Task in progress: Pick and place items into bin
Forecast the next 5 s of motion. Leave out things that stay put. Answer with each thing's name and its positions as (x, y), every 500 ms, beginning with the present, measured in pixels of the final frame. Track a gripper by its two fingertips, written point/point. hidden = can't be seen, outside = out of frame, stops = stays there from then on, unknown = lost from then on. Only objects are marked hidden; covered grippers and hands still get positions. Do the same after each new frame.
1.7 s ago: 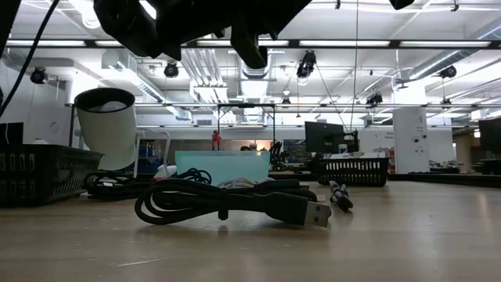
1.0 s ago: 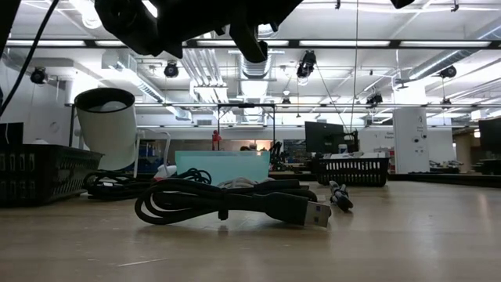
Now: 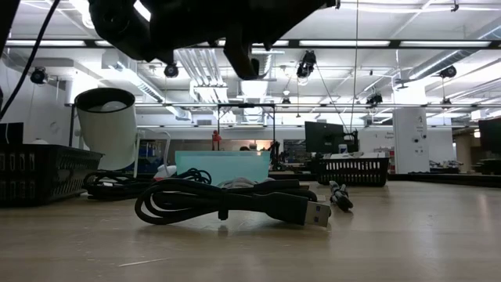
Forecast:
dark wall charger: hidden hidden (236, 21) (172, 52) (108, 84) (31, 104) hidden hidden hidden hidden hidden
robot's left gripper: outside (290, 6)/(289, 20) (244, 15)/(240, 21) (198, 29)/(190, 27) (120, 87)/(104, 86) (28, 112)/(5, 108) (30, 118)/outside (80, 88)/(34, 78) (100, 64)/(46, 51) (101, 64)/(48, 50) (108, 58)/(58, 43)
robot's right gripper: outside outside (373, 11)/(377, 36) (389, 28)/(389, 53) (389, 29)/(389, 53) (389, 30)/(389, 53) (396, 30)/(393, 55) outside/(426, 19) outside outside outside

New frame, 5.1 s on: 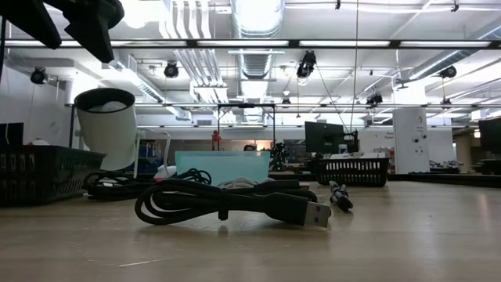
robot's left gripper: (109, 57)/(59, 41) (109, 58)/(60, 43) (108, 63)/(58, 50) (107, 68)/(57, 56) (112, 62)/(60, 50) outside outside outside outside outside outside

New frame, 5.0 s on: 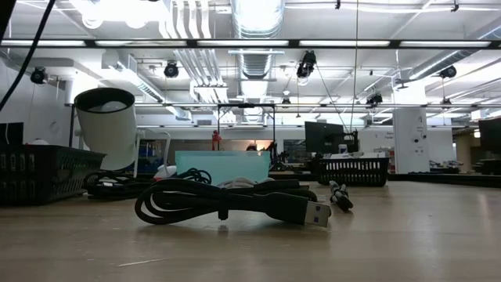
blue and white wall charger: hidden hidden hidden (265, 20) (227, 35) (187, 58) (161, 80) (139, 94) (118, 104) hidden hidden
robot's left gripper: outside outside outside (302, 1)/(297, 14) (216, 32)/(206, 38) (191, 58)/(180, 64) (171, 77)/(157, 84) (141, 92)/(121, 96) (125, 103)/(105, 106) (92, 123)/(72, 125) (61, 130)/(33, 130)
robot's right gripper: outside outside outside outside outside (430, 6)/(429, 25) (424, 10)/(424, 27) (389, 31)/(398, 42) (392, 39)/(400, 49) stops

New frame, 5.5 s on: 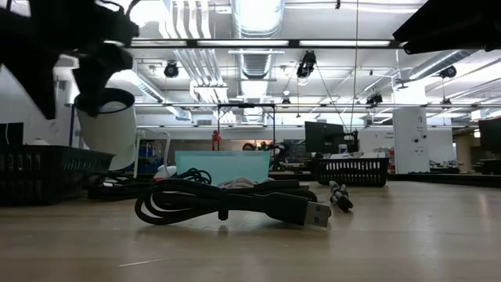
black cable with red tie: (146, 185) (146, 185) (146, 185) (146, 184) (151, 167) (183, 127) (225, 102) (237, 117) (242, 145) hidden hidden
robot's left gripper: (95, 118)/(57, 120) (176, 118)/(179, 107) (168, 173)/(177, 176) (169, 189)/(173, 193) (176, 174)/(176, 174) (216, 103)/(216, 103) (240, 85)/(240, 86) (245, 105)/(245, 106) (241, 126)/(238, 132) (251, 112)/(245, 116) (269, 118)/(259, 127)
robot's right gripper: (394, 42)/(402, 52) (393, 42)/(402, 53) (394, 45)/(402, 55) (396, 48)/(404, 58) stops

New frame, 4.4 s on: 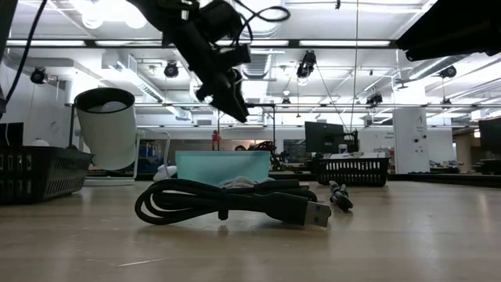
robot's left gripper: (248, 112)/(245, 118) (264, 112)/(255, 119) (278, 130)/(271, 140) (261, 142)/(255, 149) (246, 142)/(245, 145) (250, 138)/(248, 141) (257, 139)/(253, 146) (248, 142)/(247, 152) (247, 141)/(245, 149) (250, 132)/(254, 131) (238, 148)/(248, 142)
robot's right gripper: (397, 50)/(404, 60) (397, 52)/(403, 58) (398, 53)/(403, 57) (398, 53)/(403, 56) (398, 53)/(403, 56) (398, 52)/(402, 55) (398, 52)/(402, 55) (399, 52)/(403, 56) (399, 53)/(403, 56) (401, 56)/(404, 58) (408, 68)/(409, 68)

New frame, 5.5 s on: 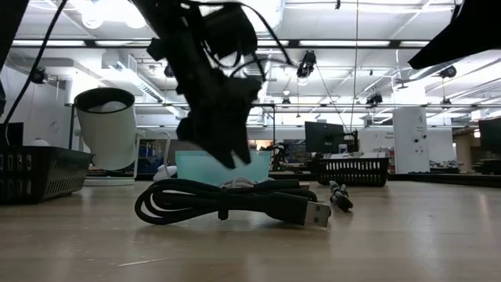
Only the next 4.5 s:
light gray coiled cable: (246, 187) (255, 170) (265, 153) (238, 140) hidden hidden hidden hidden hidden hidden
robot's left gripper: (237, 166)/(249, 160) (236, 196)/(248, 194) (258, 157)/(259, 157) (232, 111)/(234, 111) (222, 136)/(227, 138) (244, 104)/(249, 102) (248, 55)/(233, 43) (225, 32)/outside (212, 194)/(178, 201) (208, 211)/(185, 220)

